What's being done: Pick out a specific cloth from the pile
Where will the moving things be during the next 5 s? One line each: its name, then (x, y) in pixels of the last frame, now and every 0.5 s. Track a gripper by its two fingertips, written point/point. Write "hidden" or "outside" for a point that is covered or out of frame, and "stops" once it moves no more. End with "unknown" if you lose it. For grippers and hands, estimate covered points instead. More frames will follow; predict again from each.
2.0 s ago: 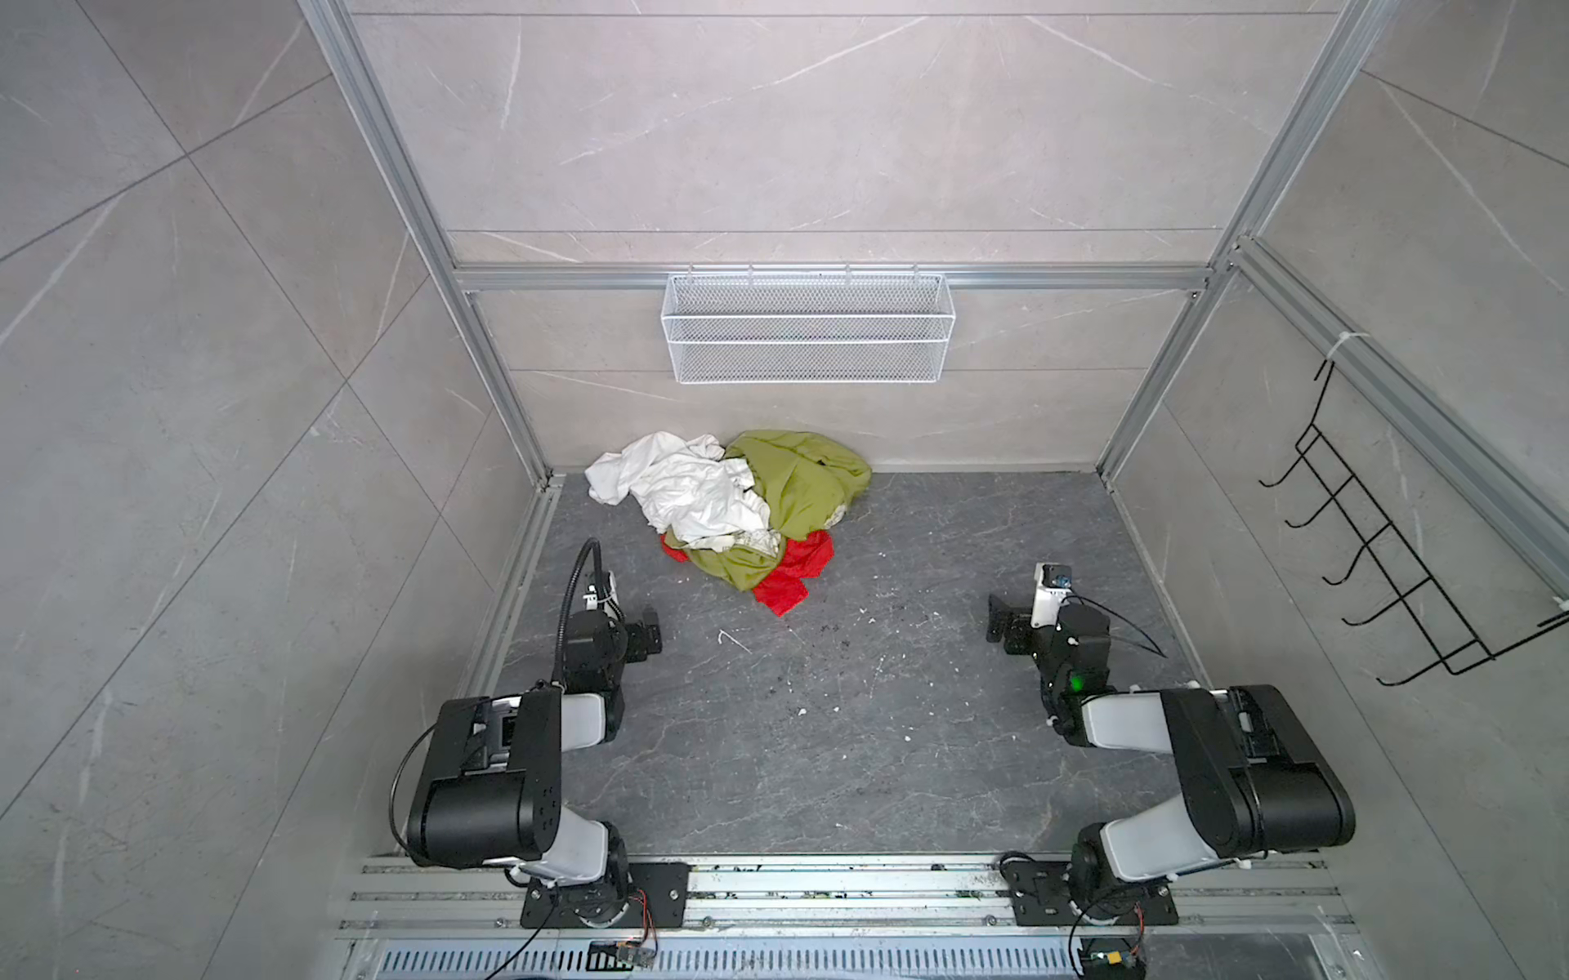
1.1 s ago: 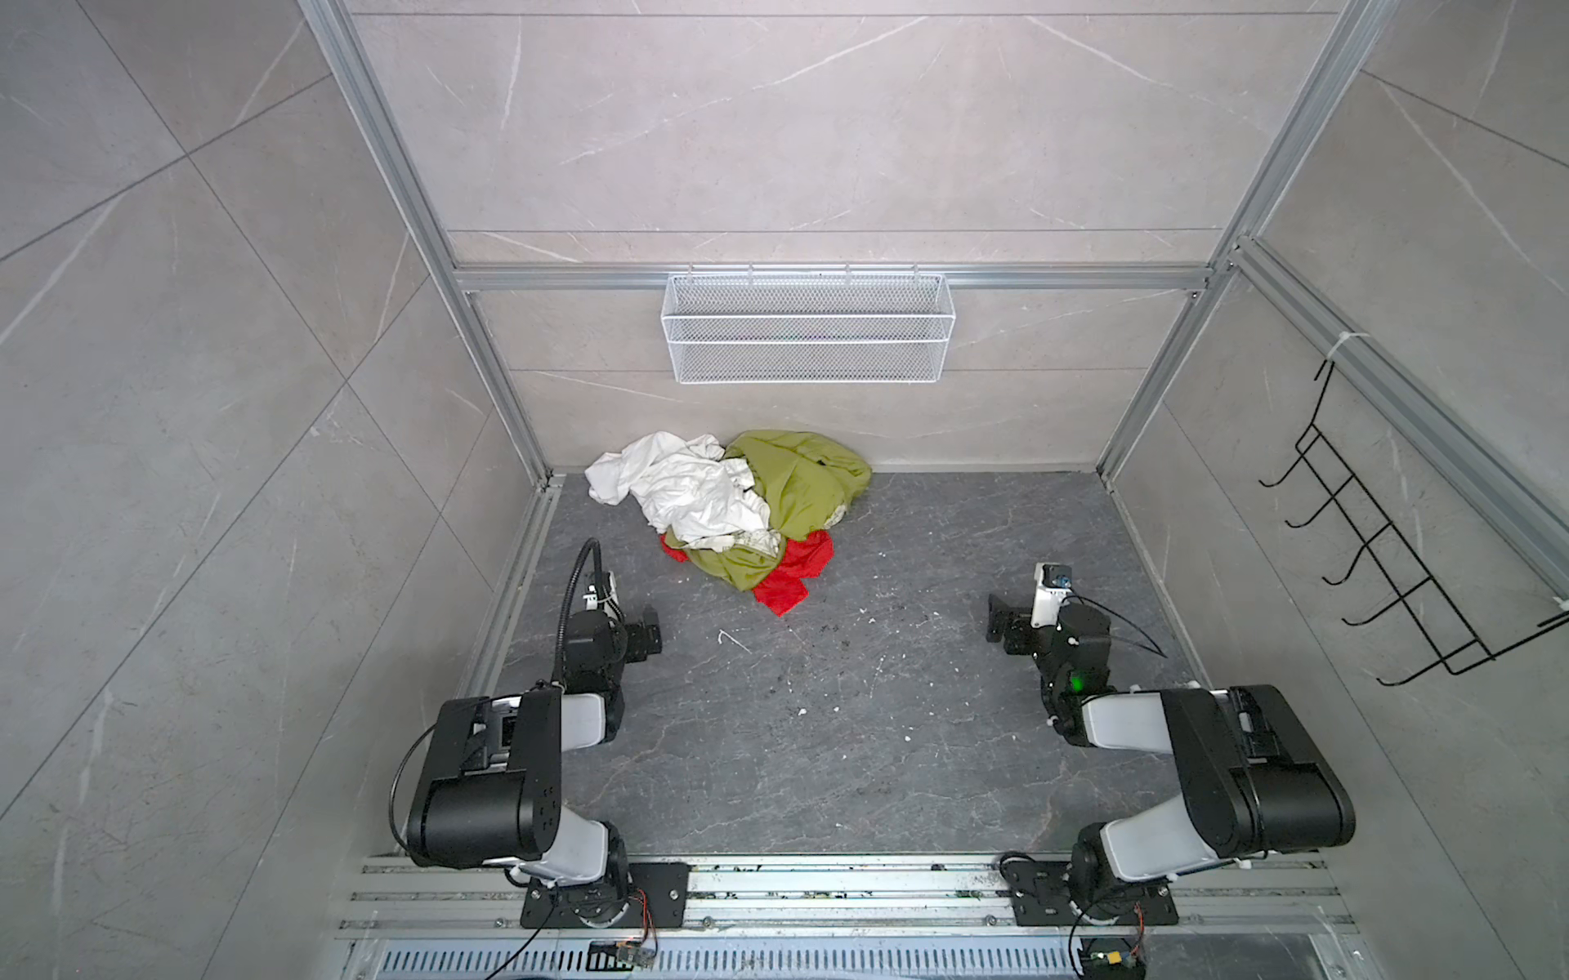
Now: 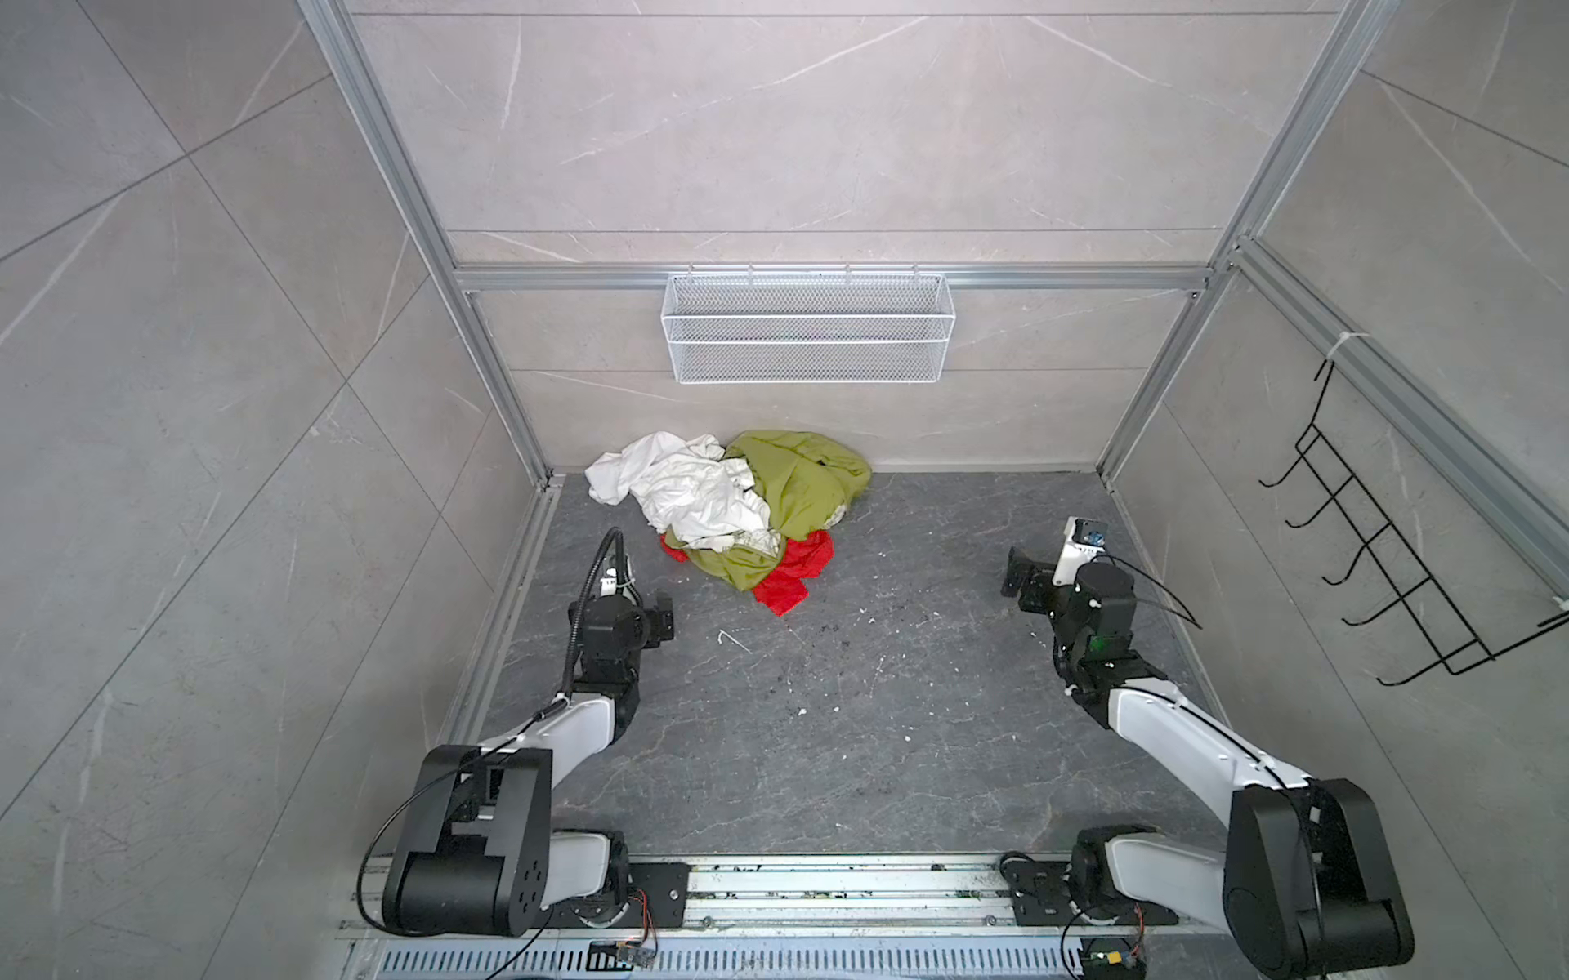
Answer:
left gripper: (628, 593)/(667, 593) (650, 572)/(685, 579) (676, 560)/(705, 572) (693, 555)/(718, 572) (704, 554)/(726, 573) stops
right gripper: (1010, 551)/(1049, 549) (955, 551)/(988, 541) (898, 548)/(928, 532) (860, 548)/(887, 530) (836, 554)/(860, 537) (825, 558)/(847, 540) (816, 561)/(835, 541) (811, 560)/(825, 544) (809, 559)/(817, 551) (807, 554)/(812, 549) (804, 545)/(808, 540)

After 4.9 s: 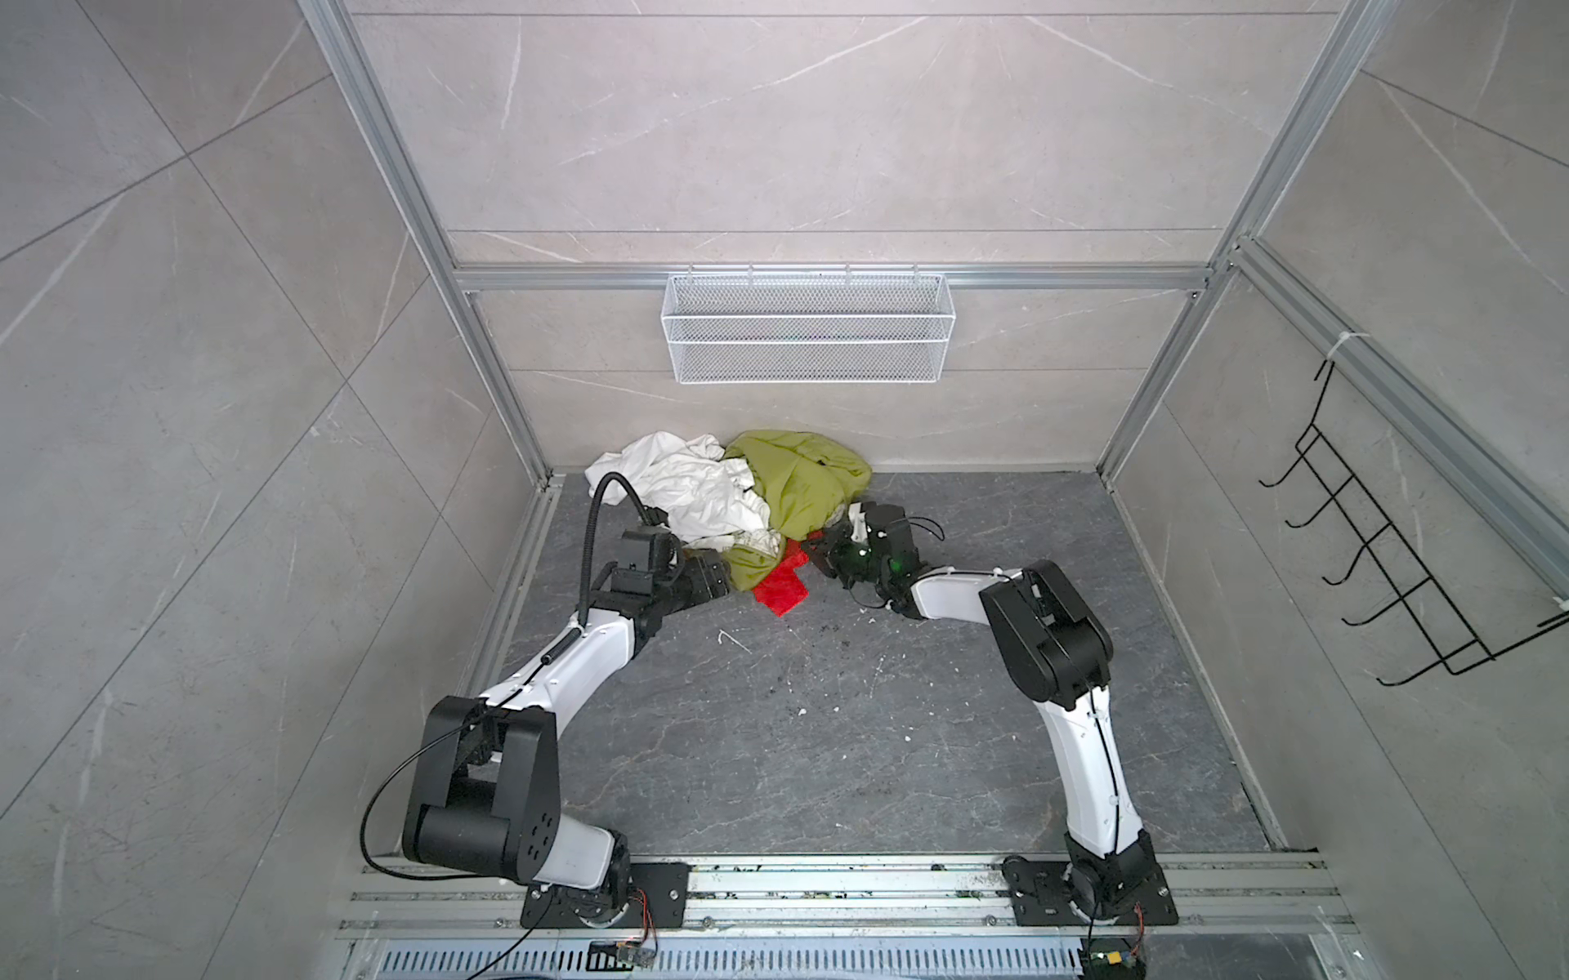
red cloth: (770, 563) (770, 566) (772, 568) (772, 571) (774, 573) (779, 571) (784, 560) (784, 551) (782, 541) (777, 534) (777, 529)
right gripper: (804, 546)/(809, 541) (800, 538)/(805, 533) (797, 525)/(802, 520) (794, 516)/(799, 511) (791, 508)/(795, 503) (787, 503)/(792, 498) (784, 489)/(789, 484) (782, 474)/(787, 469) (782, 460)/(787, 455) (782, 445)/(787, 441) (782, 439)/(789, 434)

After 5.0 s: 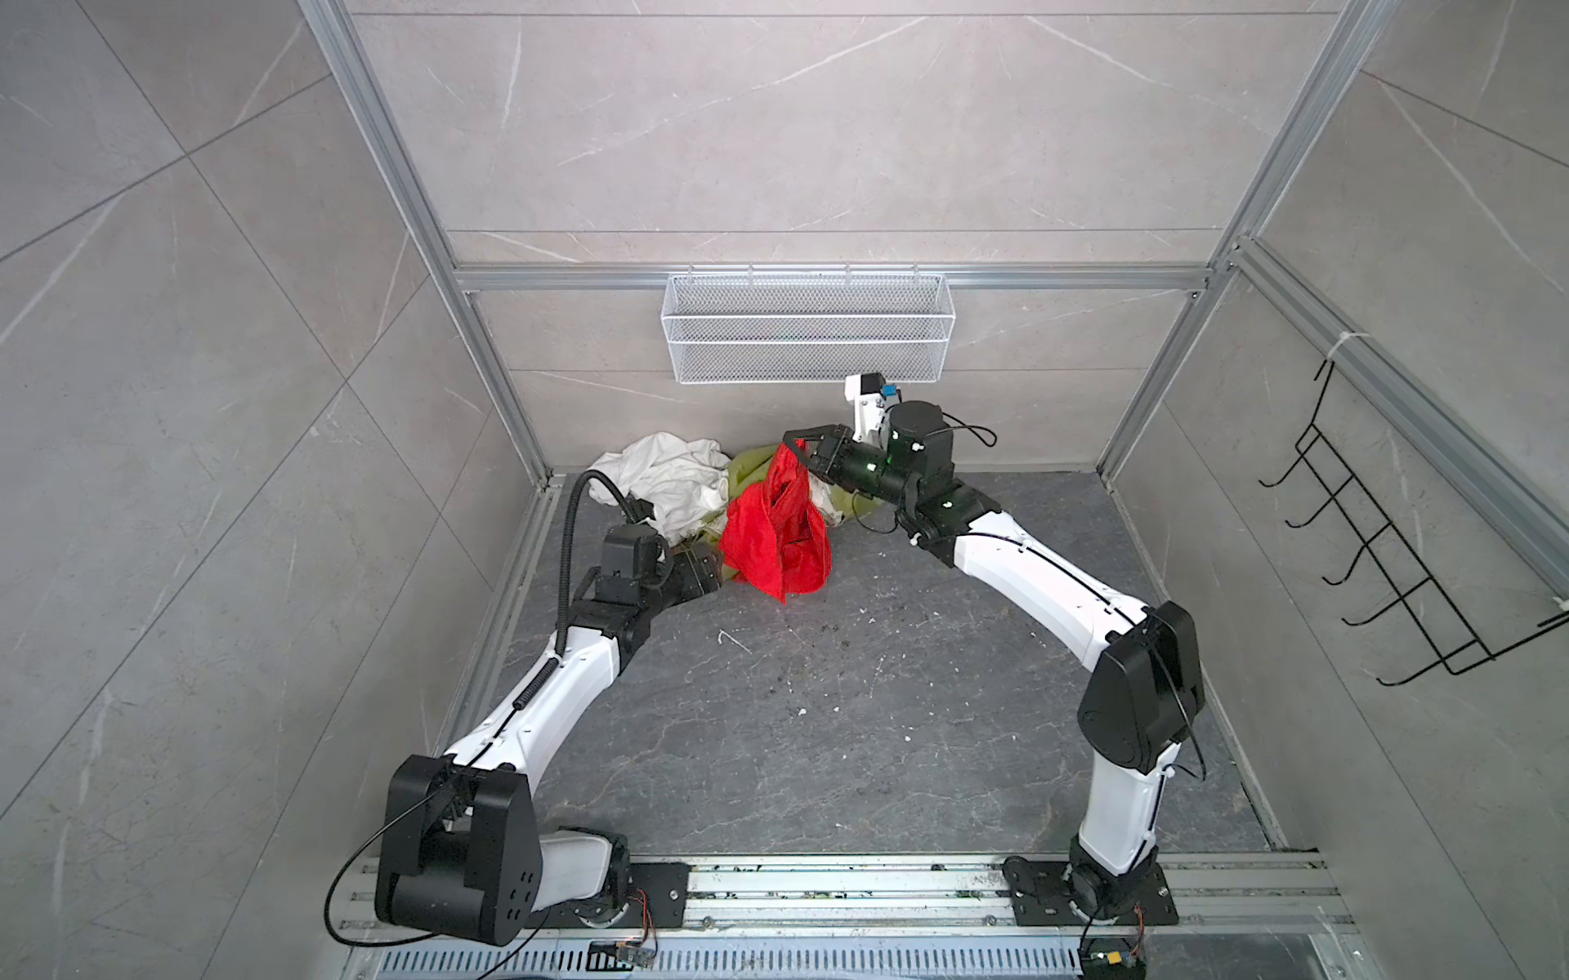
red cloth: (777, 529) (777, 527) (781, 526) (790, 522) (804, 518) (825, 507) (846, 495) (854, 495) (907, 495) (938, 493) (1012, 499)
olive green cloth: (775, 510) (777, 515) (778, 526) (780, 538) (782, 547) (782, 553) (782, 559) (782, 559) (788, 559) stops
right gripper: (782, 439)/(789, 434) (785, 426)/(790, 421) (788, 415)/(793, 408) (792, 393)/(800, 386) (800, 372)/(807, 364) (823, 340)/(830, 332) (849, 309)/(857, 299) (868, 307)/(875, 297) (924, 290)/(931, 279) (991, 285)/(998, 272) (1109, 271)/(1118, 259)

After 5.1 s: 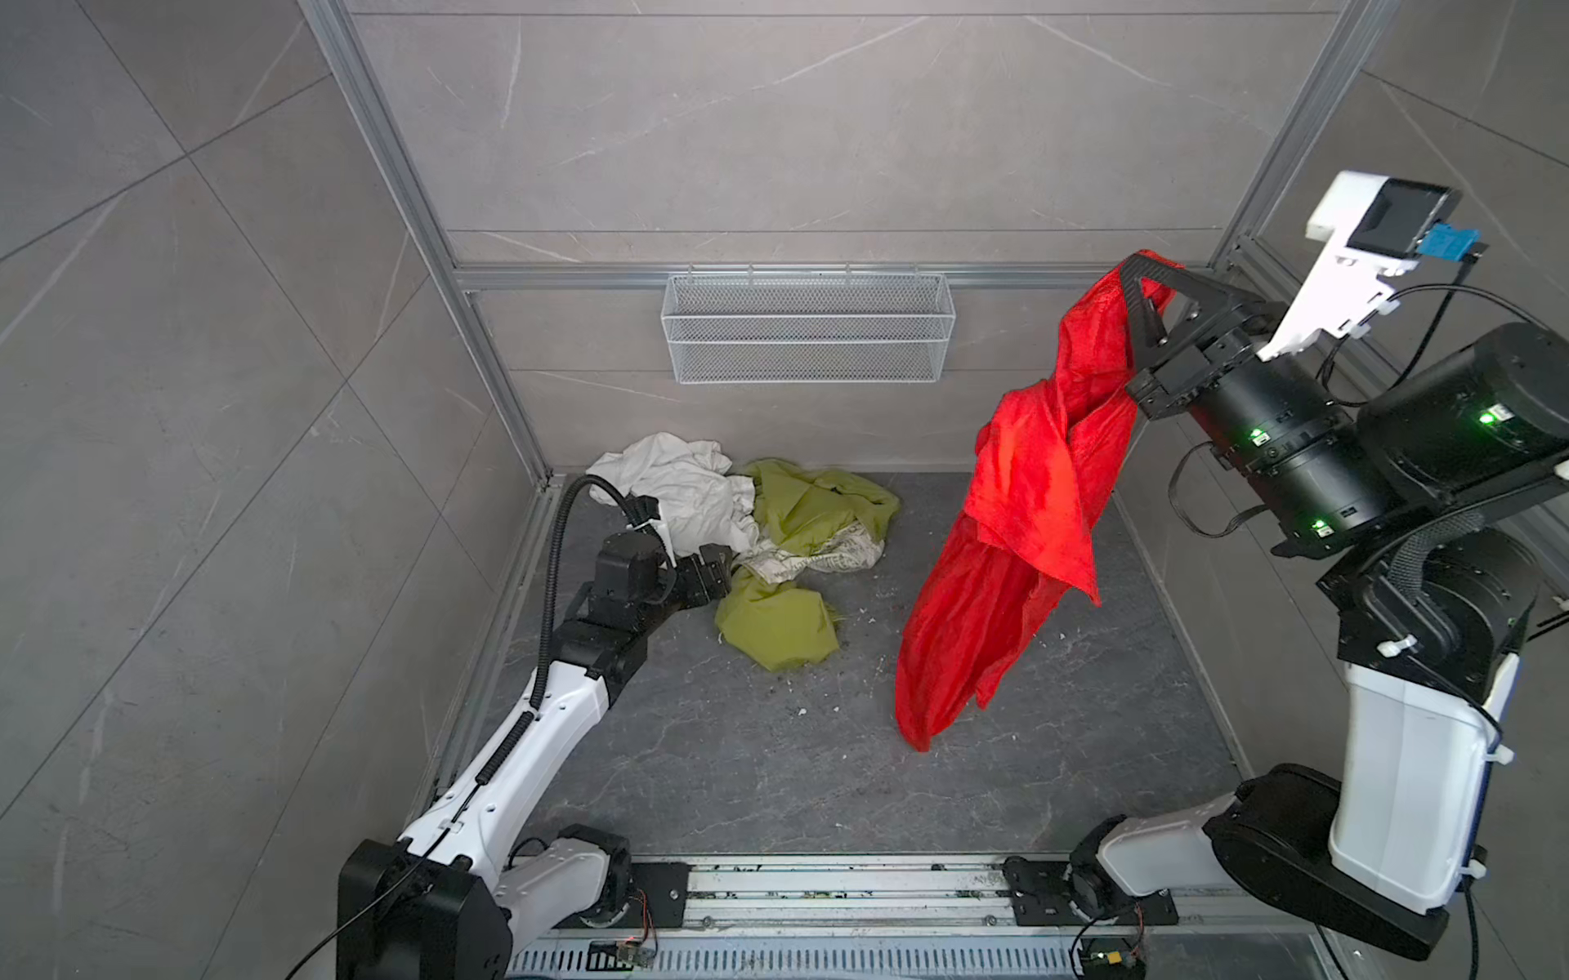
red cloth: (1022, 500) (1086, 503) (1031, 524) (1007, 565) (1000, 607) (985, 629) stops
right gripper: (1125, 269)/(1135, 257) (1152, 281)/(1164, 269) (1114, 332)/(1124, 321) (1087, 398)/(1096, 389) (1037, 475)/(1046, 469) (994, 535)/(1002, 529) (995, 569)/(1006, 559) (1006, 594)/(1021, 579) (1018, 616)/(1038, 591) (1023, 625)/(1048, 598) (1030, 619)/(1055, 593)

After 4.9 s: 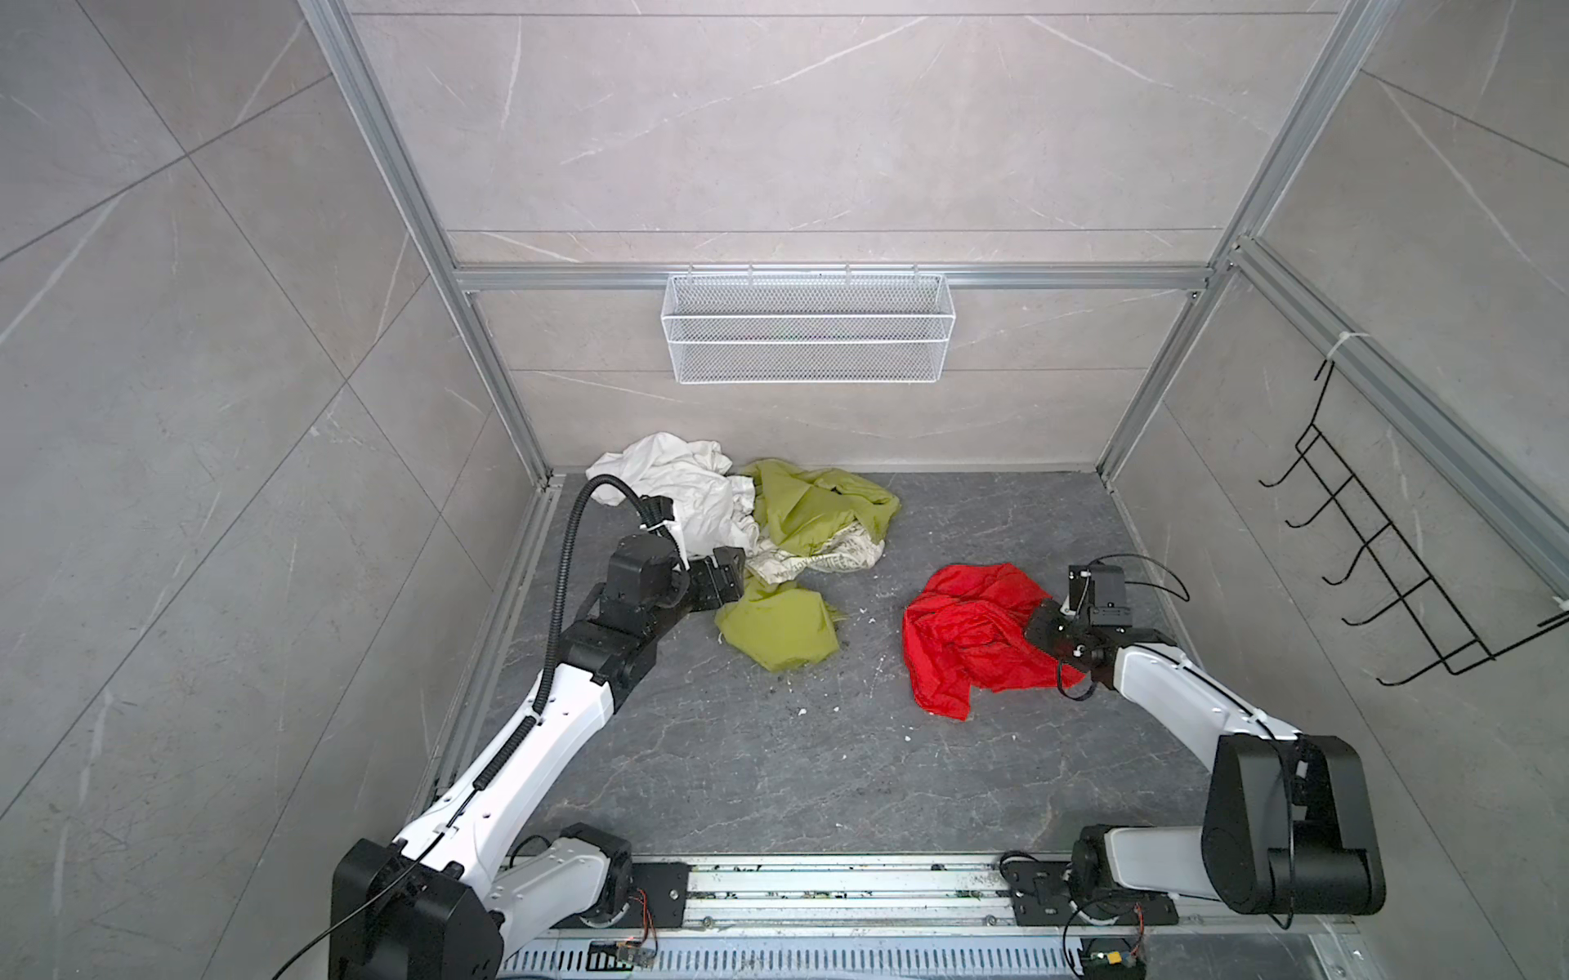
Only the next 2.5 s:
left gripper: (716, 546)/(743, 556) (706, 559)/(733, 568) (650, 590)/(682, 596) (619, 608)/(657, 611) stops
right gripper: (1027, 627)/(1052, 600) (1037, 595)/(1064, 573) (1027, 627)/(1062, 617) (1005, 636)/(1046, 635) (1000, 613)/(1039, 613) (993, 602)/(1032, 602)

